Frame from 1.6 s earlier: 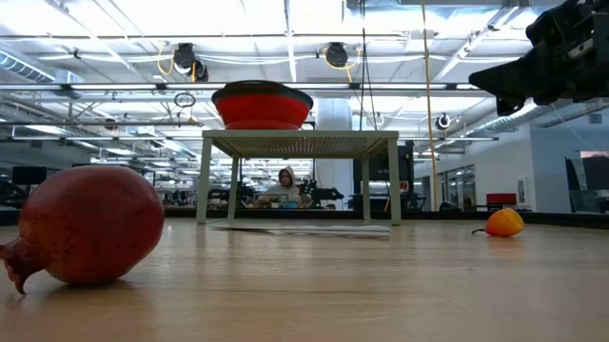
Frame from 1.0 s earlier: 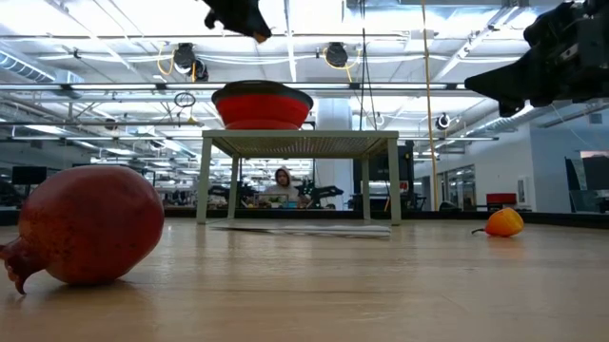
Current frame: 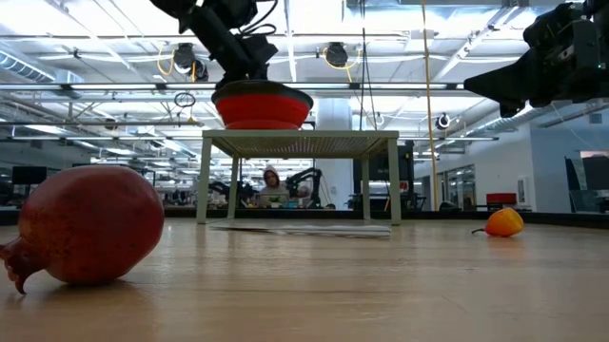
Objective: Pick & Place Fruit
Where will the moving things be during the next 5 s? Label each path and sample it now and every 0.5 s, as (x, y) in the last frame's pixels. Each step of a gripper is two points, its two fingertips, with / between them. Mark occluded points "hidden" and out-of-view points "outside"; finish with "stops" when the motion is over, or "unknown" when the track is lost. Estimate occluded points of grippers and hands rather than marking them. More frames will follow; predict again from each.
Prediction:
robot's left gripper: (268, 103)/(274, 100) (262, 107)/(269, 104) (263, 76)/(273, 70) outside outside outside outside (165, 65)/(167, 64) (122, 119)/(127, 118) (75, 143)/(130, 143) (68, 202)/(153, 195)

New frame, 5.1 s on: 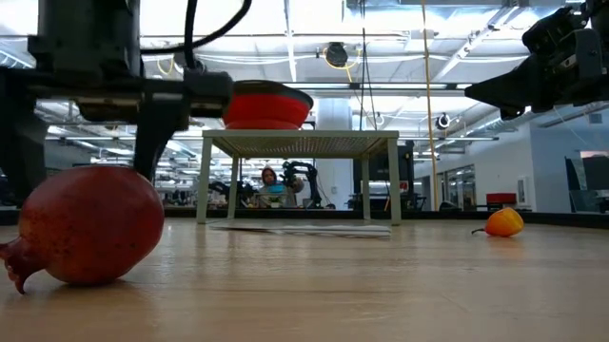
robot's left gripper: (52, 216)/(141, 210) (58, 238)/(146, 230) (41, 264)/(137, 257) (60, 263)/(112, 260) (71, 230)/(113, 228) (125, 81)/(162, 72) (152, 59)/(183, 46) outside outside outside outside

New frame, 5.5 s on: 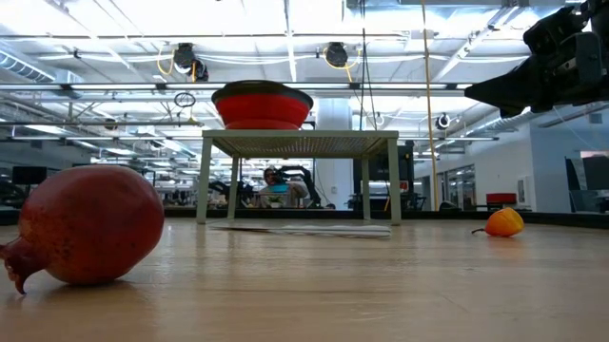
yellow-red peach: hidden (277, 20) (270, 56) hidden hidden hidden hidden hidden hidden hidden hidden
robot's left gripper: outside (276, 21)/(286, 21) (272, 58)/(280, 56) (271, 90)/(279, 86) (271, 102)/(279, 98) (270, 102)/(279, 98) (267, 96)/(282, 89) (299, 20)/(308, 10) outside outside outside

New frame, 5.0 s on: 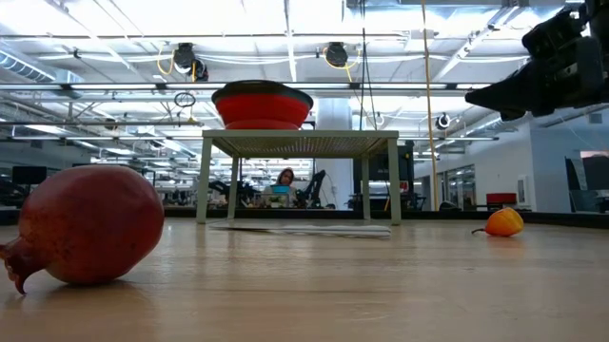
robot's left gripper: outside outside outside outside (174, 13)/(174, 13) (161, 9)/outside (132, 31)/outside (105, 69)/outside (62, 174)/(177, 149) (65, 229)/(173, 233) (75, 235)/(140, 240)

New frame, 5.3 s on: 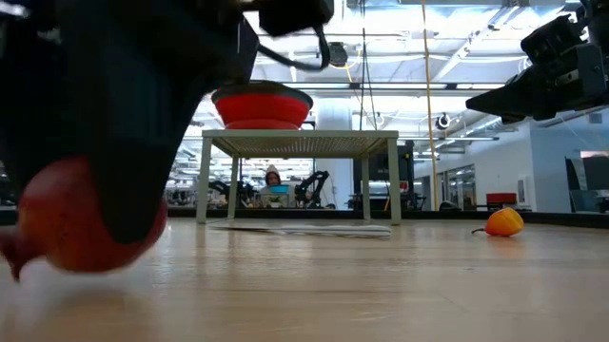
red pomegranate: (87, 215) (84, 72) hidden hidden hidden hidden hidden hidden hidden hidden hidden
robot's left gripper: (77, 230)/(130, 233) (93, 51)/(155, 19) outside outside outside outside outside outside outside outside outside

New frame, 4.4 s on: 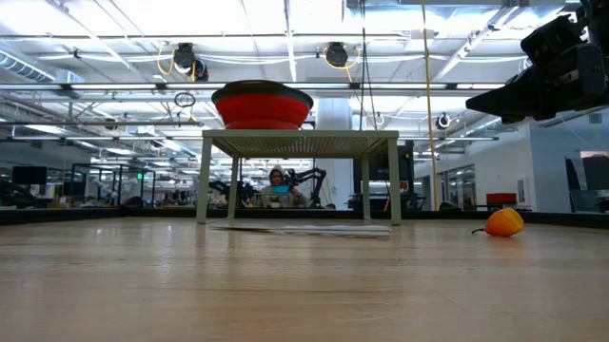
red pomegranate: hidden hidden hidden (274, 40) (266, 68) (264, 85) hidden hidden hidden hidden hidden
robot's left gripper: outside outside outside (268, 43)/(281, 40) (264, 68)/(277, 64) (255, 95)/(268, 94) (249, 103)/(260, 103) (253, 104)/(264, 102) (251, 104)/(266, 102) (249, 99)/(265, 97) (237, 66)/(255, 60)

